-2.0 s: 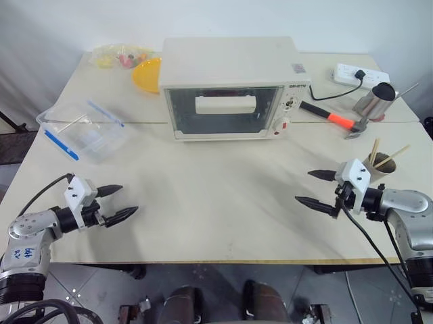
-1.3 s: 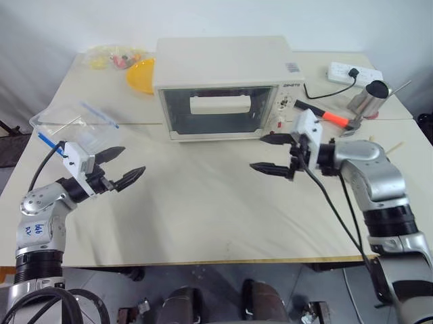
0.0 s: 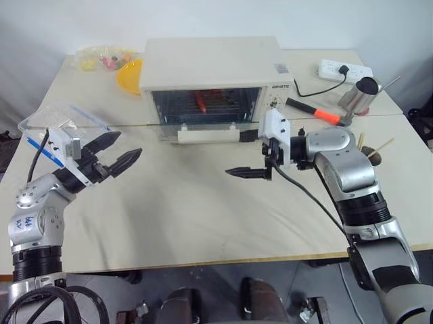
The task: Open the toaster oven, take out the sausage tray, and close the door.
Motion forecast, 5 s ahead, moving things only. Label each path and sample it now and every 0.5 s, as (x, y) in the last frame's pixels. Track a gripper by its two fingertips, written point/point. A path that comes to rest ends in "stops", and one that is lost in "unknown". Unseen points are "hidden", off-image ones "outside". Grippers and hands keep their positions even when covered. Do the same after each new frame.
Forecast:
glass toaster oven door: (208, 132) (210, 138) (214, 140) (220, 142) (216, 161) (215, 162) (214, 162) stops
metal tray with sausages: (206, 100) (206, 100) (211, 100) (218, 99) (214, 99) (213, 99) (212, 99) (210, 99) (210, 100) (208, 105) (207, 111)
left gripper: (121, 132)/(142, 148) (131, 113)/(134, 115) (166, 125)/(168, 129) (173, 129)/(175, 132) (183, 156)/(185, 158) (181, 156)/(183, 159) (155, 126)/(169, 135) (131, 131)/(161, 144) (134, 131)/(164, 143) (139, 130)/(167, 142) (139, 129)/(167, 140)
right gripper: (232, 136)/(225, 171) (233, 146)/(223, 180) (241, 154)/(231, 186) (269, 165)/(263, 194) (286, 131)/(277, 162) (241, 129)/(229, 148) (225, 111)/(218, 126) (222, 108)/(220, 120) (222, 110)/(221, 114) (220, 118)/(220, 121) (220, 124)/(220, 127)

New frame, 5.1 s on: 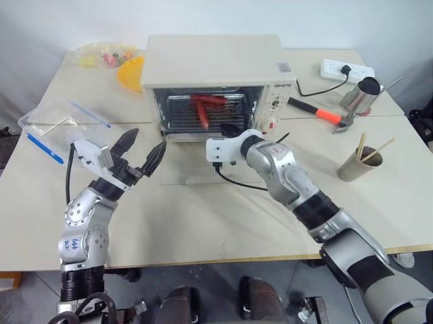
metal tray with sausages: (207, 112) (207, 122) (207, 133) (206, 144) (205, 146) (196, 157) (193, 164) (191, 170) (194, 180) (187, 176) (141, 181)
left gripper: (139, 128)/(166, 140) (133, 126)/(162, 138) (127, 128)/(154, 140) (118, 136)/(145, 147) (118, 153)/(141, 157) (151, 161)/(150, 167) (157, 165)/(154, 171) (162, 170)/(160, 175) (167, 179)/(164, 184) (161, 179)/(159, 184) (119, 191)/(119, 196)
right gripper: (220, 125)/(220, 128) (221, 135)/(221, 138) (220, 149)/(220, 152) (219, 159)/(220, 162) (220, 161)/(221, 165) (216, 172)/(218, 175) (215, 177)/(216, 180) (214, 182)/(216, 185) (209, 173)/(216, 202) (228, 180)/(233, 225) (250, 178)/(253, 207)

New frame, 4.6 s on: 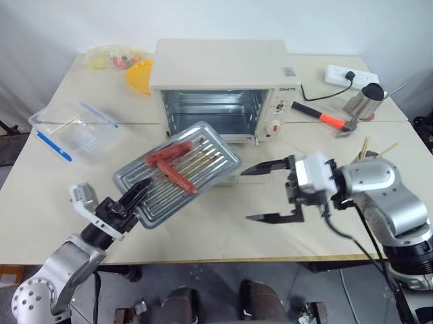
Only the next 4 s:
glass toaster oven door: (216, 163) (216, 163) (216, 163) (214, 155) (213, 131) (215, 113) (217, 113) stops
metal tray with sausages: (177, 174) (132, 183) (86, 192) (76, 198) (101, 202) (139, 202) (174, 194) (209, 187) (221, 186)
left gripper: (152, 178)/(151, 183) (111, 194)/(111, 199) (69, 210)/(70, 215) (61, 218)/(62, 223) (84, 217)/(85, 222) (118, 207)/(118, 212) (153, 193)/(152, 197) (188, 179)/(185, 183) (201, 173)/(198, 176)
right gripper: (240, 174)/(245, 217) (252, 179)/(255, 205) (264, 183)/(265, 192) (259, 170)/(259, 172) (250, 133)/(251, 136) (255, 116)/(256, 123) (277, 129)/(278, 147) (300, 142)/(301, 172) (308, 147)/(309, 182)

